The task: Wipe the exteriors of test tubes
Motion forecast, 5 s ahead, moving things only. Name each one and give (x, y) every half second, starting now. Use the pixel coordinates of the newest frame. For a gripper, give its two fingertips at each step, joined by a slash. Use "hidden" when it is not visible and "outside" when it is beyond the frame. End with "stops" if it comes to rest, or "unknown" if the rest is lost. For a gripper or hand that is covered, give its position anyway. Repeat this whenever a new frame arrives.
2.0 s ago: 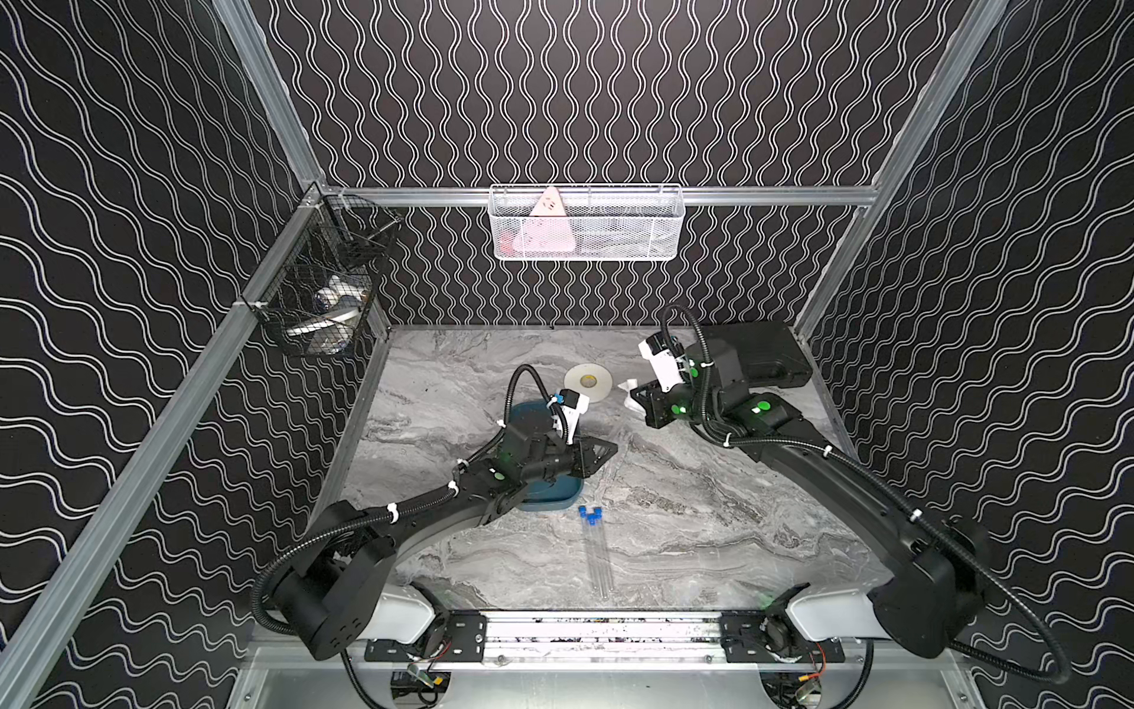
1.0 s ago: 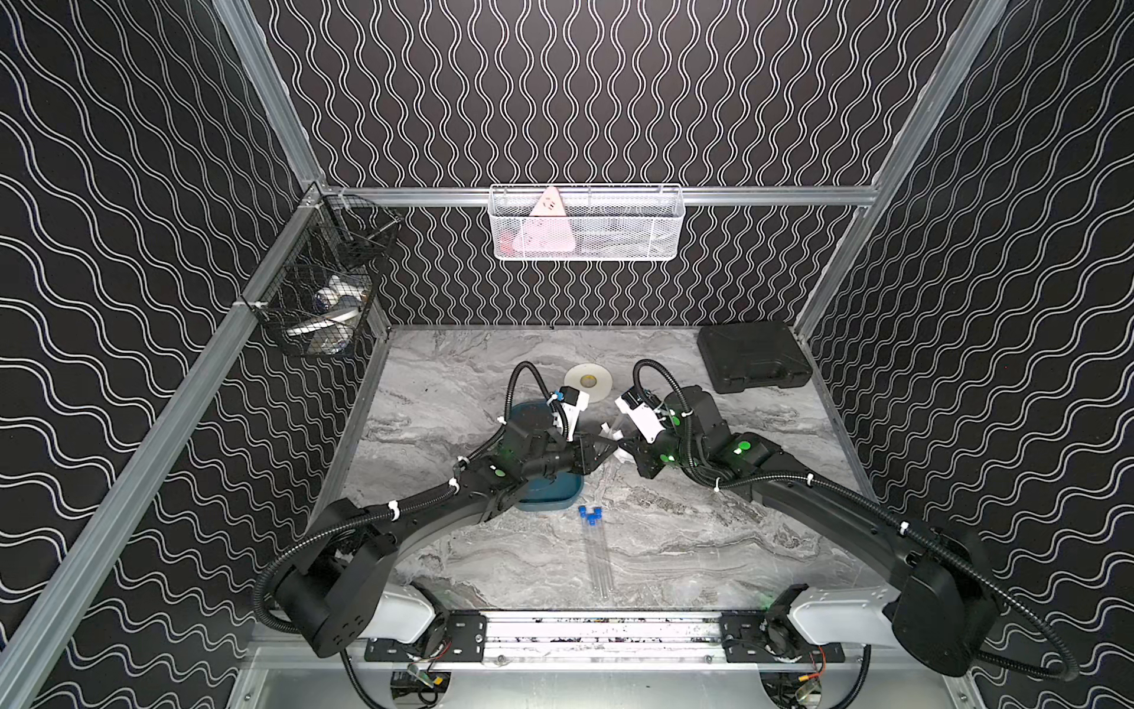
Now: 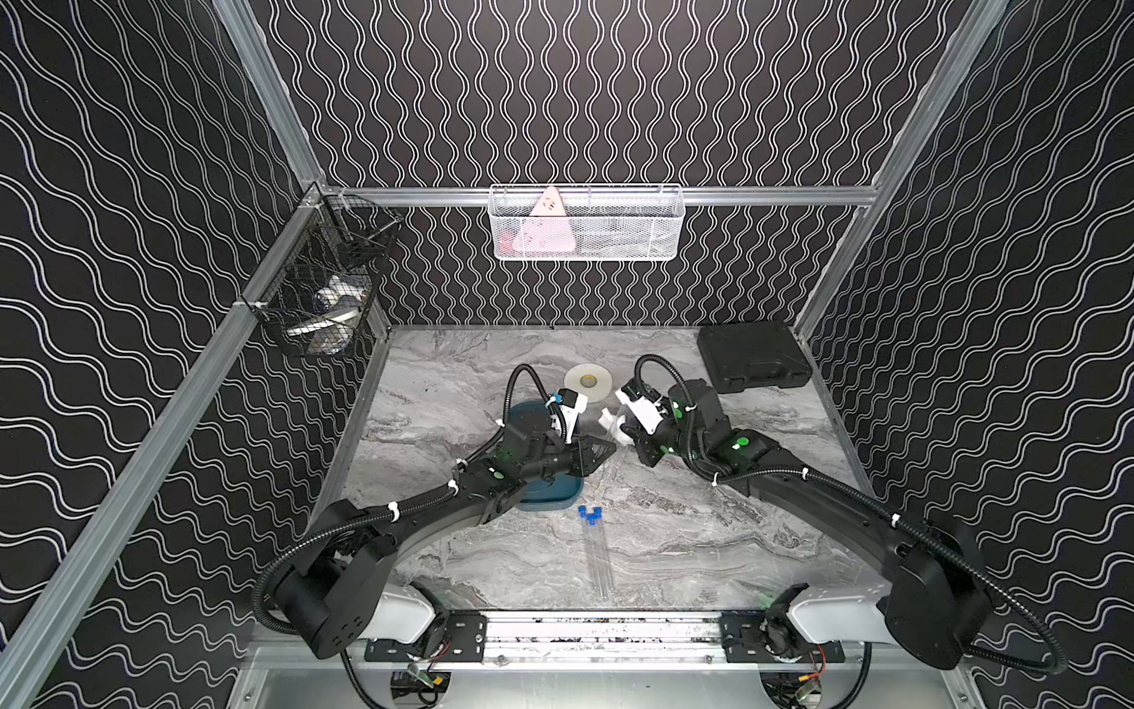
white wipe: (615, 425) (617, 418) (611, 424) (616, 432) (632, 427) (647, 459) (650, 474) (652, 481) stops
blue-capped test tube: (613, 420) (613, 420) (611, 420) (606, 421) (599, 422) (566, 440) (558, 458) (565, 466) stops
robot's left gripper: (611, 447)/(615, 447) (611, 446)/(615, 446) (610, 445)/(614, 445) (609, 446)/(613, 447) (603, 446)/(607, 447) (561, 464)/(567, 463) (554, 468)/(560, 468) (556, 474)/(562, 473) (557, 474)/(570, 473) (547, 457)/(566, 454) (533, 466)/(556, 464)
robot's right gripper: (620, 427)/(621, 426) (625, 415)/(626, 415) (615, 423)/(616, 422) (621, 410)/(622, 409) (636, 411)/(637, 410) (652, 459)/(653, 458) (654, 473)/(655, 472) (653, 481)/(654, 481) (652, 483)/(655, 483) (647, 466)/(675, 467) (633, 484)/(662, 482)

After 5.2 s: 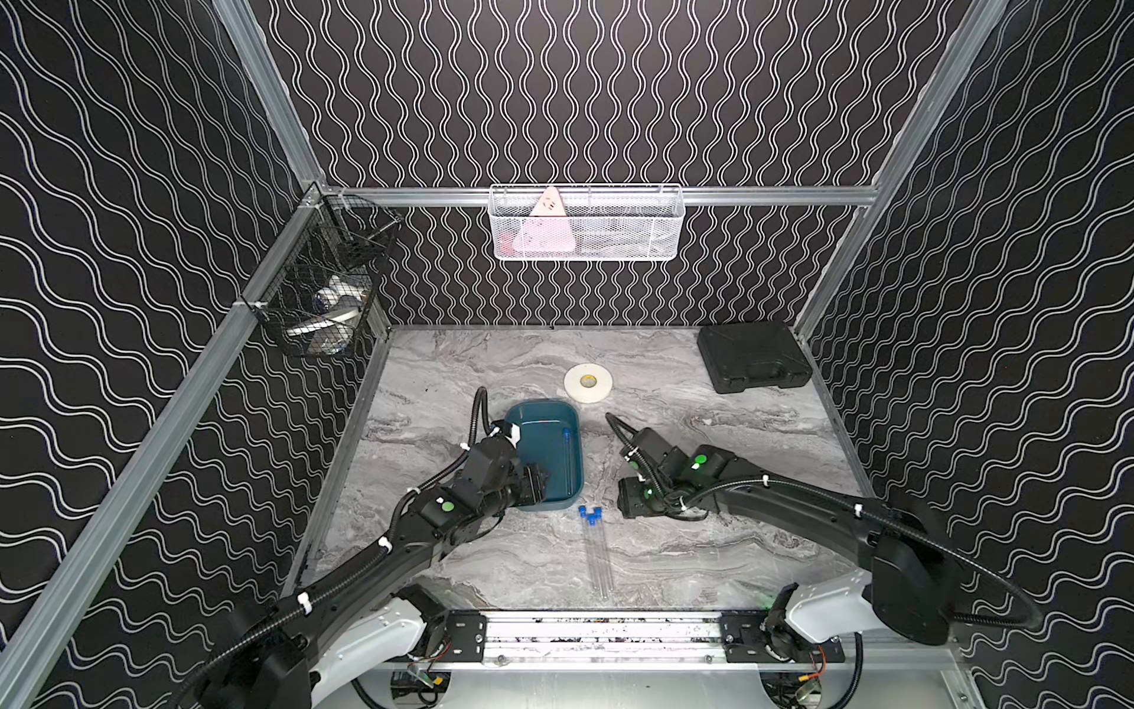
blue-capped test tube: (604, 548) (604, 548) (605, 548) (606, 549) (619, 545) (623, 498) (626, 448) (627, 426) (624, 428) (610, 436) (600, 445)
robot's left gripper: (526, 476)/(549, 474) (519, 484)/(543, 481) (518, 488)/(541, 484) (517, 490)/(541, 487) (522, 491)/(546, 488) (598, 477)/(615, 477) (638, 457)/(647, 457) (635, 457)/(641, 457) (633, 459)/(636, 459) (615, 468)/(619, 468) (606, 478)/(610, 479)
robot's right gripper: (620, 504)/(647, 502) (603, 516)/(621, 514) (598, 524)/(614, 522) (600, 532)/(610, 530) (610, 525)/(615, 525) (624, 436)/(629, 438) (624, 411)/(628, 412) (628, 410)/(632, 411) (615, 410)/(645, 416) (655, 435)/(685, 444) (653, 470)/(674, 475)

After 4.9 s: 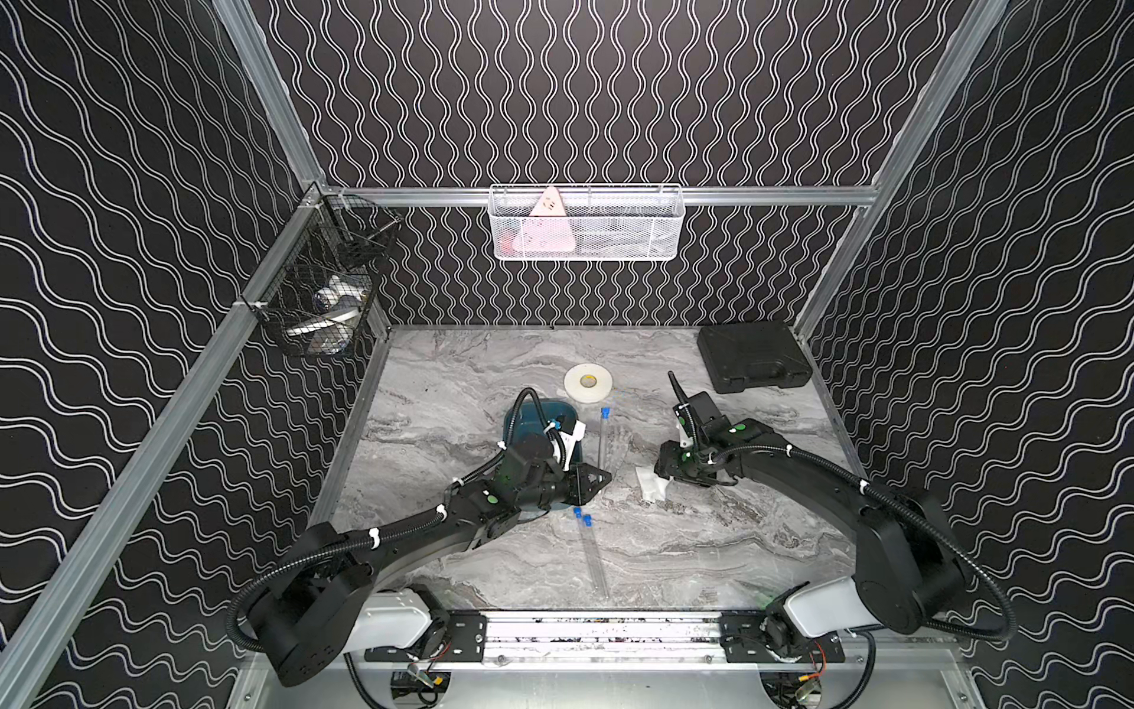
white wipe: (656, 484) (656, 484) (657, 457) (654, 445) (645, 455) (641, 457) (642, 450) (640, 449) (641, 458) (645, 473) (653, 489)
blue-capped test tube: (601, 445) (595, 448) (602, 451) (612, 456) (626, 464) stops
robot's left gripper: (606, 477)/(611, 478) (600, 481)/(604, 482) (599, 483)/(604, 483) (621, 485)/(626, 485) (641, 487)/(646, 488) stops
robot's right gripper: (655, 470)/(678, 476) (652, 483)/(660, 484) (663, 468)/(664, 468) (656, 418)/(658, 418) (624, 428)/(625, 428) (623, 439)/(624, 439) (627, 412)/(628, 412) (617, 422)/(618, 422) (617, 420)/(618, 420) (613, 423)/(616, 424) (609, 409)/(622, 413)

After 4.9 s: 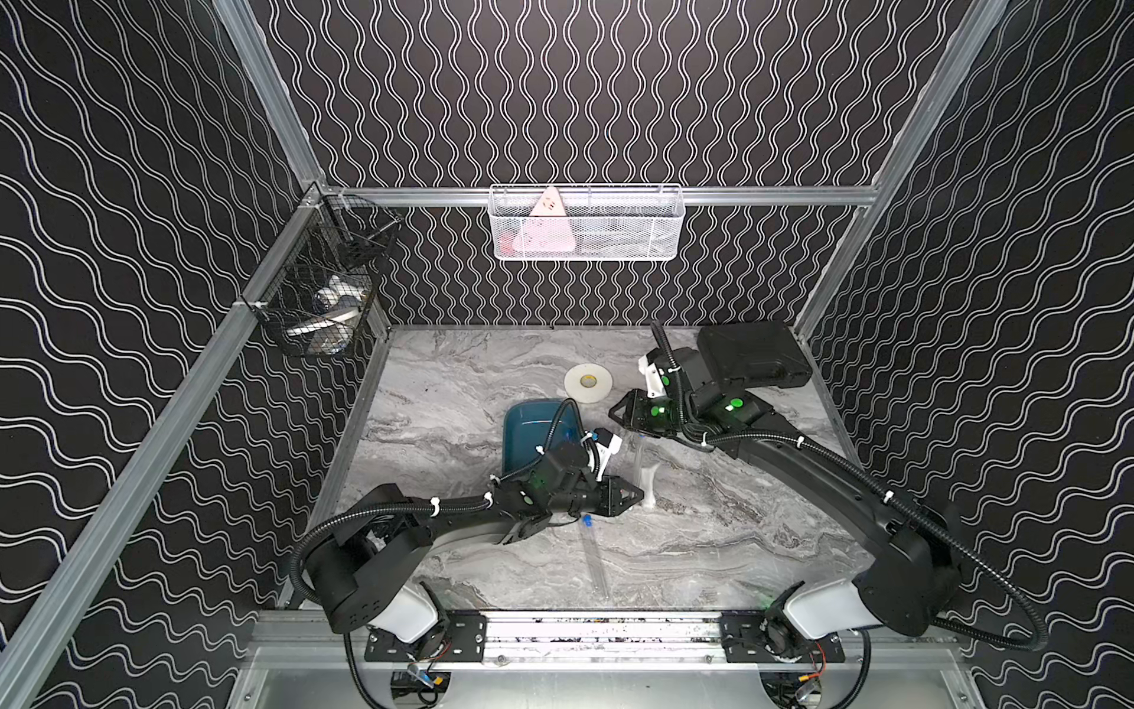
white wipe: (649, 486) (660, 495) (658, 495) (659, 480) (664, 445) (669, 440) (663, 466) (650, 457) (636, 448) (634, 441) (637, 439)
robot's left gripper: (639, 495)/(643, 496) (633, 494)/(637, 495) (621, 501)/(626, 502) (618, 504)/(622, 505) (617, 503)/(622, 503) (622, 496)/(627, 497) (630, 499)/(635, 500) (642, 497)/(646, 498) stops
robot's right gripper: (609, 413)/(622, 416) (650, 410)/(669, 415) (676, 493)/(696, 505) (675, 496)/(689, 511) (670, 484)/(670, 484) (671, 445)/(672, 445) (667, 423)/(668, 423) (624, 422)/(625, 423) (623, 430)/(623, 430) (620, 414)/(631, 424) (620, 415)/(635, 425)

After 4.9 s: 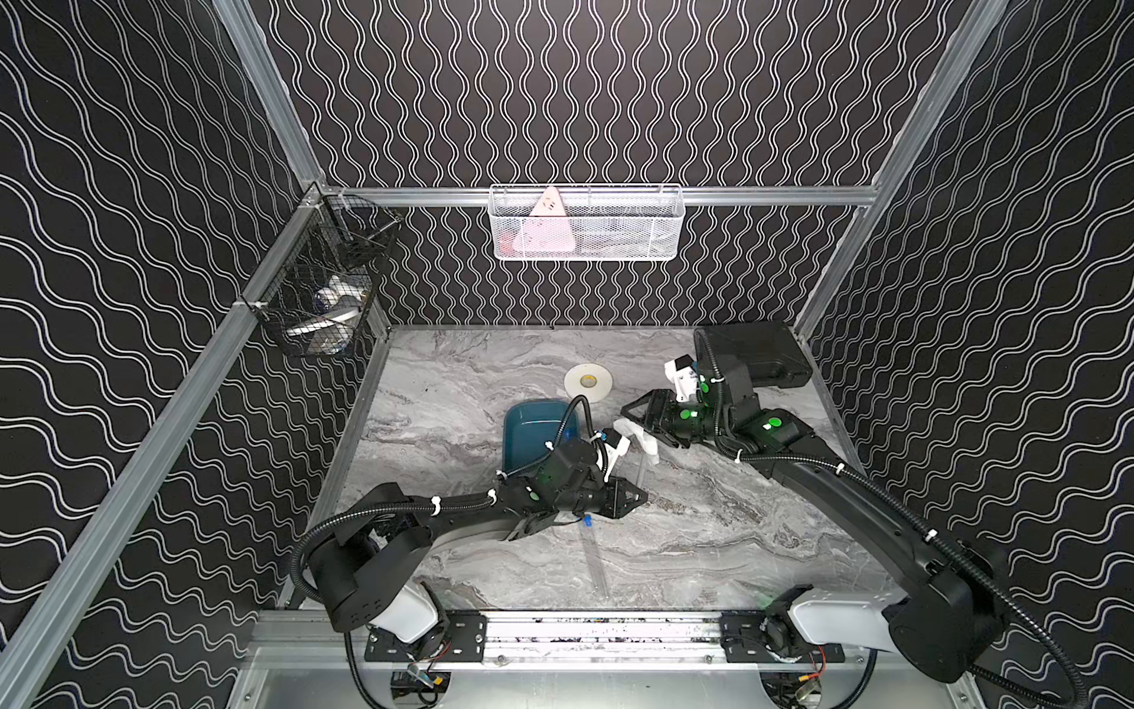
blue-capped test tube: (640, 468) (640, 468) (640, 468) (640, 468) (640, 468) (640, 468) (638, 468) (639, 468) (638, 468) (628, 469) (615, 471)
robot's left gripper: (642, 497)/(647, 498) (643, 496)/(648, 497) (643, 496)/(648, 497) (643, 497)/(648, 498) (643, 494)/(648, 495) (641, 496)/(646, 497) (642, 496)/(646, 497) (642, 496)/(646, 497) (642, 493)/(646, 494) (640, 492)/(644, 493) (615, 499)/(619, 500)
robot's right gripper: (621, 411)/(635, 422) (609, 418)/(632, 426) (611, 429)/(640, 433) (600, 437)/(628, 442) (599, 428)/(625, 435) (611, 419)/(642, 424) (604, 423)/(639, 414) (585, 424)/(618, 399) (600, 442)/(630, 416) (621, 431)/(649, 424) (656, 453)/(677, 459)

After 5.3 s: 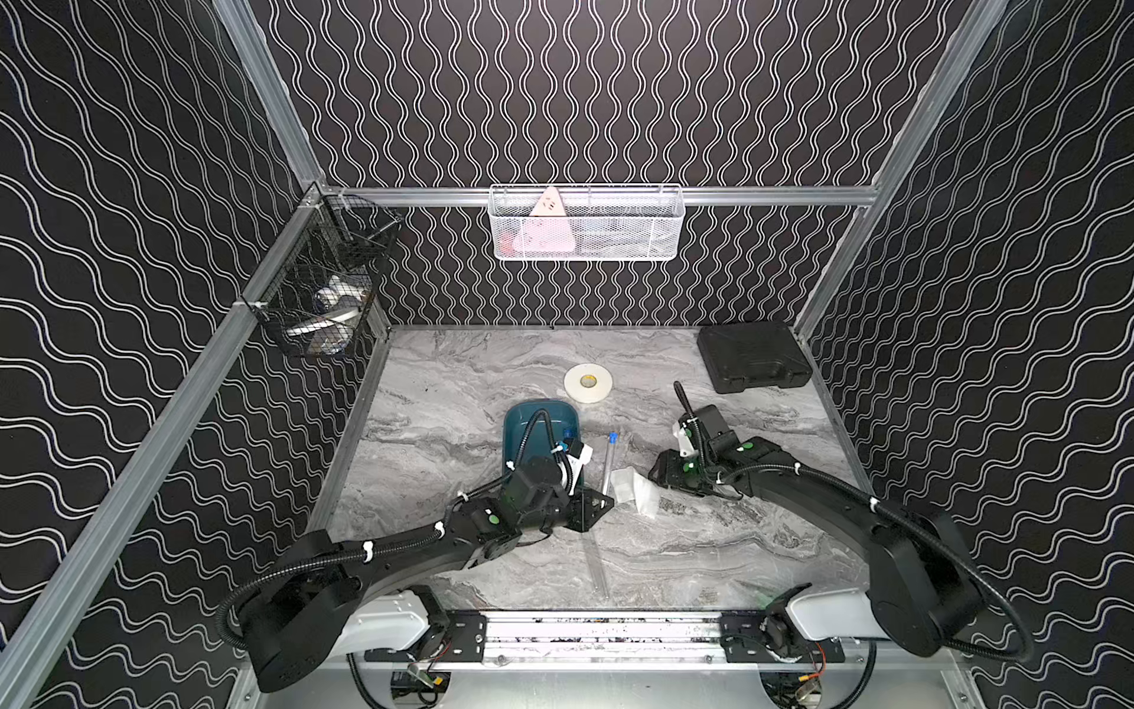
white wipe: (634, 491) (634, 492) (638, 478) (640, 456) (633, 457) (631, 453) (632, 437) (633, 440) (633, 458) (631, 436) (622, 454)
robot's right gripper: (649, 476)/(669, 482) (641, 484)/(656, 487) (647, 489)/(647, 489) (638, 436)/(638, 437) (632, 455)/(632, 456) (624, 450)/(629, 453) (618, 456)/(623, 459) (618, 431)/(623, 434) (613, 470)/(618, 472) (614, 444)/(619, 446) (611, 450)/(616, 453)

